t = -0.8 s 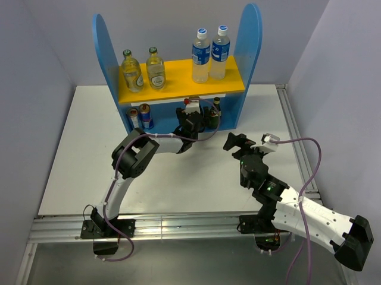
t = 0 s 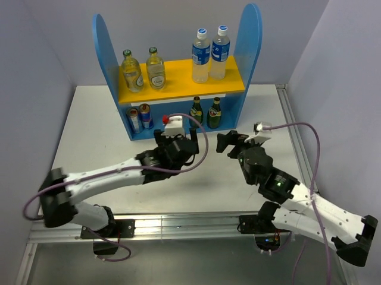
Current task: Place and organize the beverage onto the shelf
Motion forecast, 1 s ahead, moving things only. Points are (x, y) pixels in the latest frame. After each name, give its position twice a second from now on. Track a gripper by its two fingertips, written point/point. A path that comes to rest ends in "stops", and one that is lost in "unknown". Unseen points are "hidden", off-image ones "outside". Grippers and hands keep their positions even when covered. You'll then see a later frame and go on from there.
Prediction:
robot's left gripper: (170, 138)/(193, 137) (118, 135)/(143, 133) (111, 138)/(136, 137)
robot's right gripper: (219, 134)/(239, 137) (249, 129)/(269, 129) (249, 142)/(269, 139)

